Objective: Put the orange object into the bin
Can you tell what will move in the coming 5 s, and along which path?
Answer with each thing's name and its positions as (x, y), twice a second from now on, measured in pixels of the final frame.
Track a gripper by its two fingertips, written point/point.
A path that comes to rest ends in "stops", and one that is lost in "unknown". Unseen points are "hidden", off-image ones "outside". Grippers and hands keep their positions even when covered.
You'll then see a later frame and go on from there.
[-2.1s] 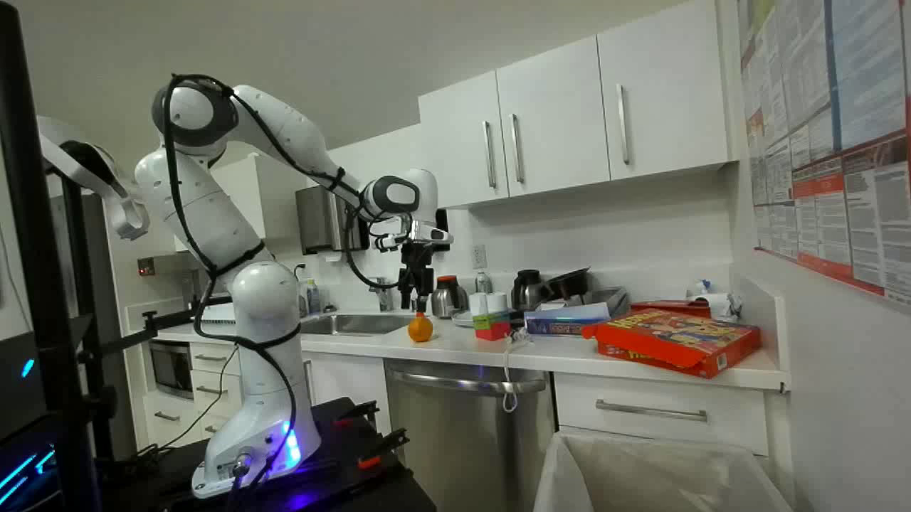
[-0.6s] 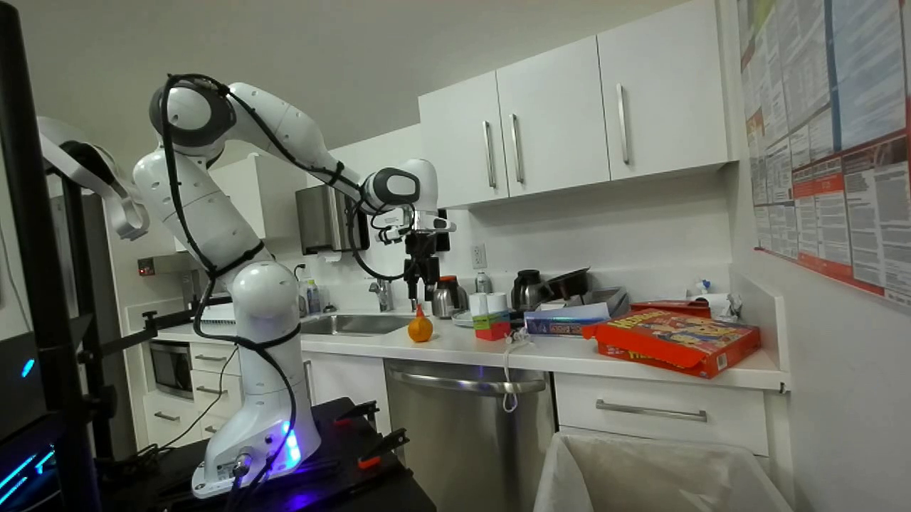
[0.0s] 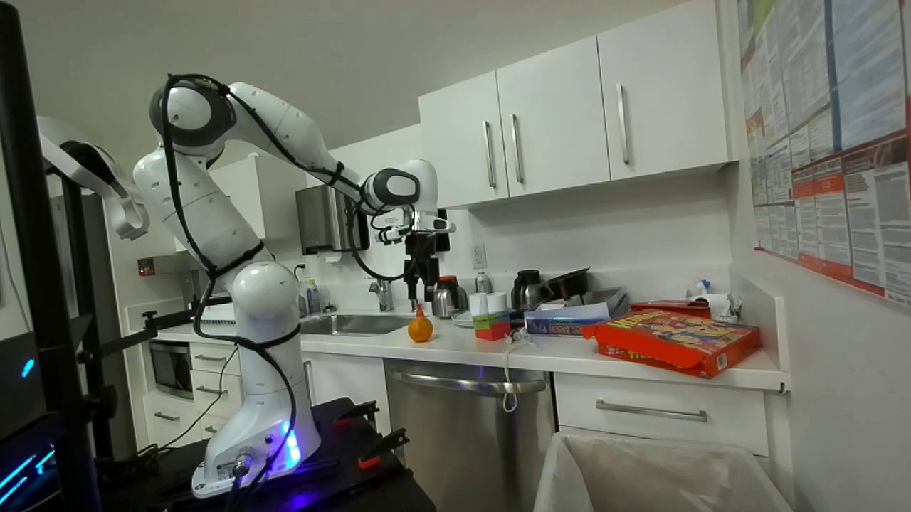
gripper: (430, 302)/(414, 299) (426, 313)/(408, 310) (427, 313)/(403, 311) (427, 312)/(401, 311) (426, 317)/(398, 317) (425, 318)/(400, 318) (421, 320)/(399, 320) (424, 310)/(403, 310) stops

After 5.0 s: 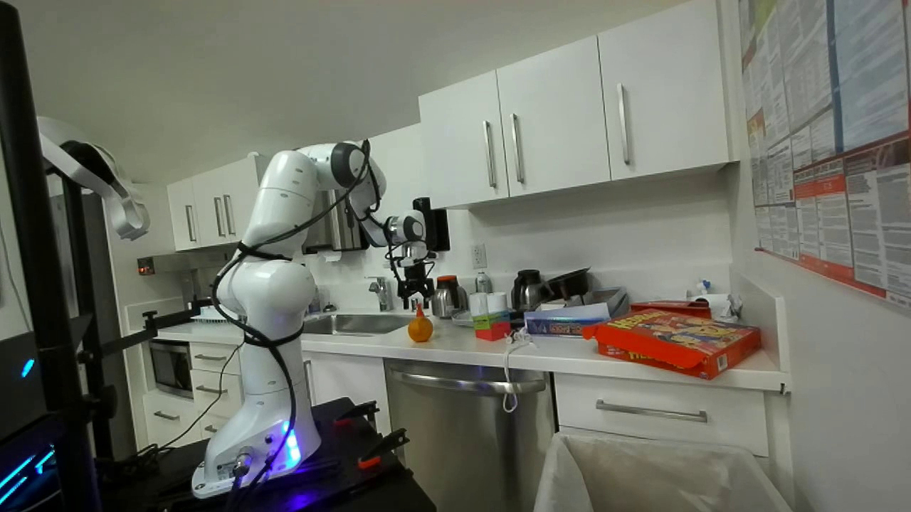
round orange fruit: (420, 330) (420, 330) (420, 330) (420, 330) (420, 330) (421, 330) (421, 330) (422, 330) (422, 329) (423, 329) (431, 307)
gripper: (426, 308)/(407, 308) (426, 311)/(407, 311) (425, 313)/(407, 312) (425, 314)/(407, 314) (426, 318)/(408, 317) (428, 322)/(409, 321) (432, 324)/(412, 323) (432, 331)/(411, 330) (430, 333)/(412, 332) (432, 331)/(413, 331) (440, 310)/(421, 311)

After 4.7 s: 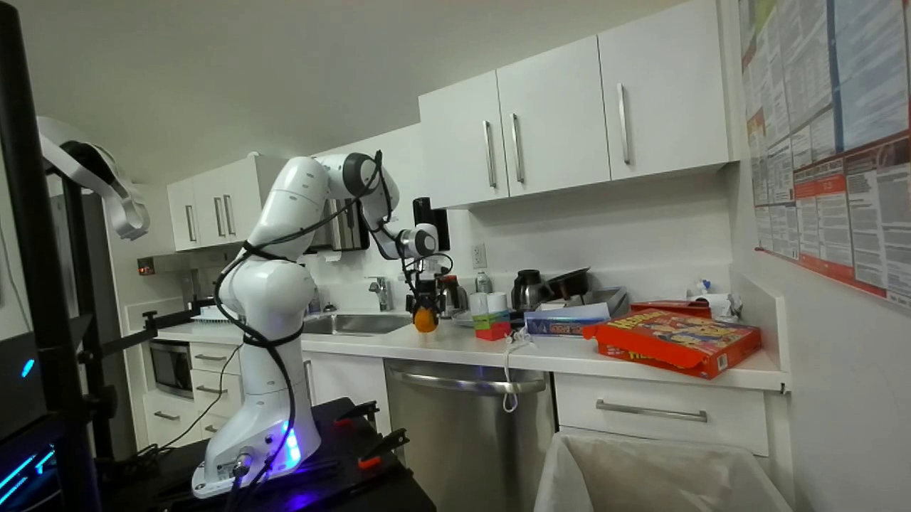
round orange fruit: (426, 320) (437, 296) (464, 272) (486, 257) (494, 256) (501, 264) (528, 282) (565, 293) (592, 313) (608, 336) (616, 347)
gripper: (435, 324)/(416, 324) (447, 299)/(428, 300) (475, 276)/(456, 278) (495, 262)/(477, 264) (499, 261)/(486, 262) (503, 271)/(493, 270) (528, 292)/(519, 289) (572, 301)/(558, 298) (598, 322)/(581, 316) (614, 351)/(597, 343) (623, 359)/(605, 350)

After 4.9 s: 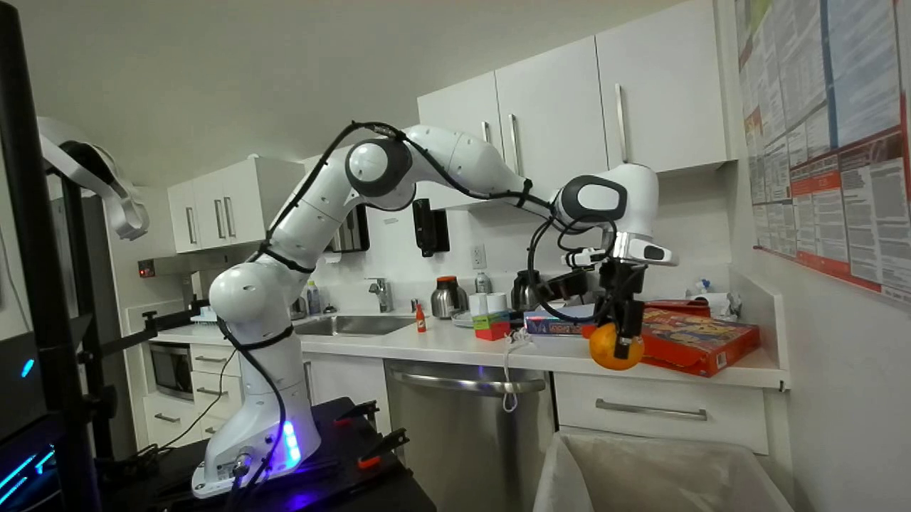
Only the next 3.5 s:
gripper: (621, 359)/(603, 350) (630, 353)/(607, 344) (634, 342)/(611, 334) (630, 300)/(602, 296) (588, 247)/(557, 248) (527, 236)/(496, 237) (463, 257)/(434, 253) (436, 273)/(410, 268)

